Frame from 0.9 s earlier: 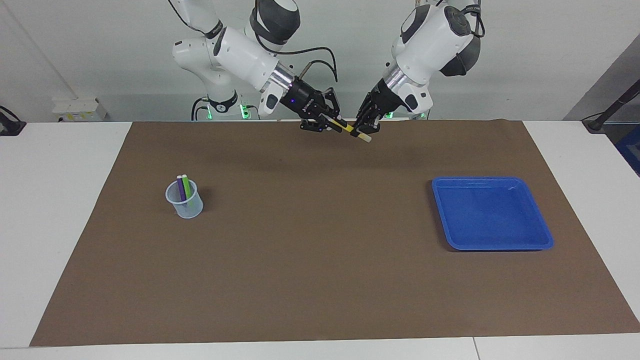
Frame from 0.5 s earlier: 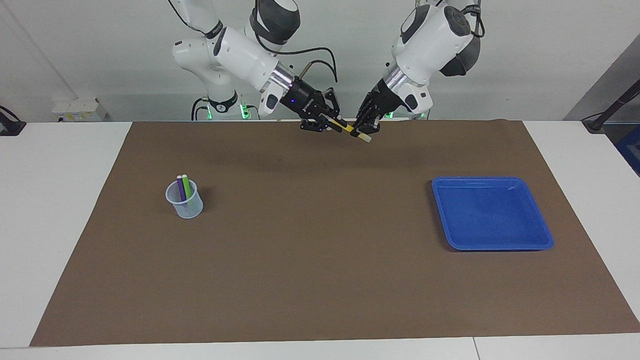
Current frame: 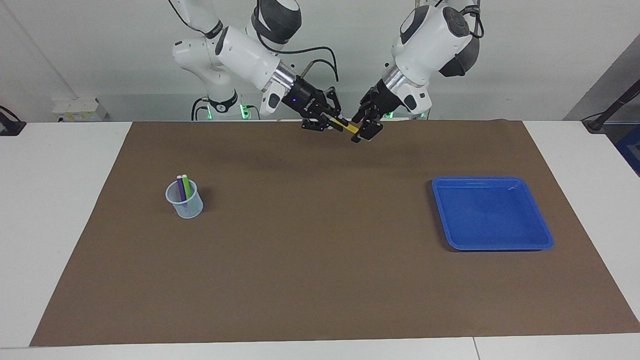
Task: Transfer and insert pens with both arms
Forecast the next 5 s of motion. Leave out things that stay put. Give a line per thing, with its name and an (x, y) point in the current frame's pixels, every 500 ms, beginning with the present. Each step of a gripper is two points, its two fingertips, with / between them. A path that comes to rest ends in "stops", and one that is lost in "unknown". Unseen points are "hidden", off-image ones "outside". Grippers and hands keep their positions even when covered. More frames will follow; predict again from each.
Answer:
yellow pen: (349, 128) (344, 130) (280, 159) (229, 164) (200, 167) (180, 173) (178, 177) (180, 186) (183, 192) stops
robot's left gripper: (356, 141)/(356, 121) (390, 151)/(387, 130) (441, 154)/(441, 135) (467, 154)/(474, 138) (486, 150)/(501, 139) (491, 147)/(515, 140) (493, 140)/(519, 134) (506, 151)/(534, 143) (503, 157)/(531, 150) (503, 148)/(533, 143) (507, 146)/(537, 141)
robot's right gripper: (342, 129)/(346, 125) (327, 139)/(331, 135) (276, 160)/(281, 157) (224, 163)/(231, 161) (185, 166)/(192, 166) (171, 169)/(178, 168) (171, 173)/(177, 173) (172, 180)/(178, 180) (170, 190)/(187, 189) (157, 184)/(189, 182) (149, 174)/(183, 172)

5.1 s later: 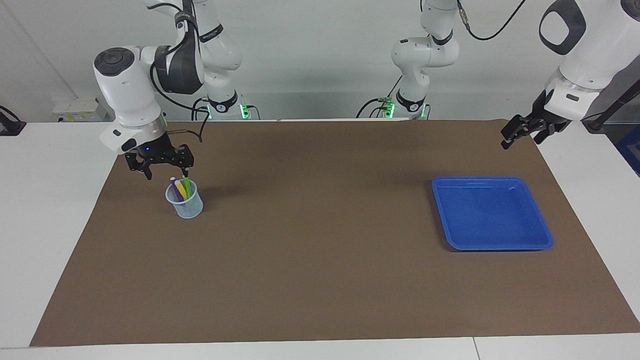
robot's right gripper: (146, 171)/(181, 169) (135, 159)/(173, 157) (134, 152)/(172, 149) (135, 150)/(173, 148) (132, 146)/(169, 144) (136, 145)/(172, 144) (135, 142)/(172, 141) (134, 139)/(170, 139) (129, 137)/(166, 137) (122, 136)/(160, 138) (122, 136)/(160, 137)

